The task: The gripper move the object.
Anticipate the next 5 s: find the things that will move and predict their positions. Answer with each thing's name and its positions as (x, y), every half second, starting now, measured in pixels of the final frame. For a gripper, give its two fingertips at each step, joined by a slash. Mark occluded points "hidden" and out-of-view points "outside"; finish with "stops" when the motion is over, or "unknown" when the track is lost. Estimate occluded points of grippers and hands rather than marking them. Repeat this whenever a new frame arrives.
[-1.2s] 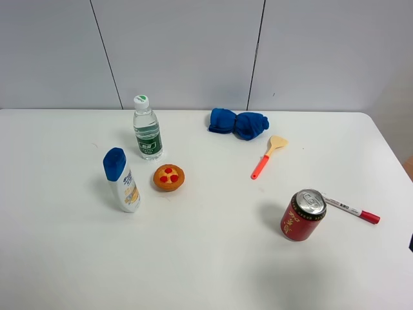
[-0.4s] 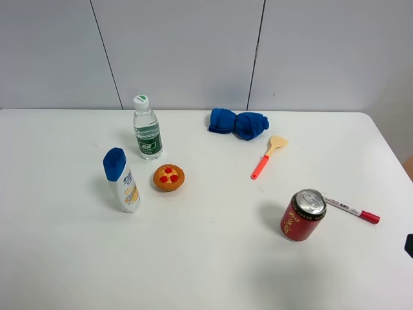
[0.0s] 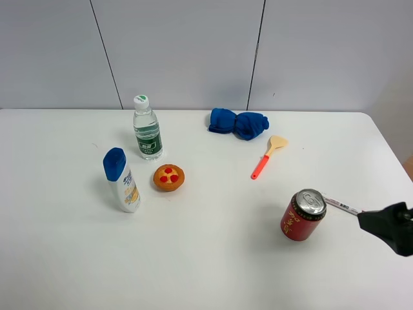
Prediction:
red drink can: (303, 215) (303, 215) (303, 215) (303, 215) (303, 215) (303, 215) (304, 214) (299, 189) (276, 134) (258, 127) (253, 135)
black robot gripper: (360, 227)/(357, 216) (320, 210)/(315, 200) (303, 228)/(304, 206) (299, 216)/(302, 194) (293, 223)/(301, 201) (289, 226)/(299, 204) (292, 222)/(301, 205) (287, 195)/(296, 179) (265, 139)/(275, 125) (246, 130)/(257, 118) (242, 138)/(253, 126)

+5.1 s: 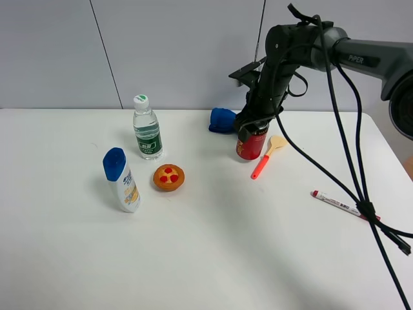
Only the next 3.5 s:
black robot gripper: (241, 140)/(252, 128) (240, 143)/(253, 129) (235, 139)/(252, 123) (242, 95)/(256, 81) (317, 13)/(322, 7) outside outside outside

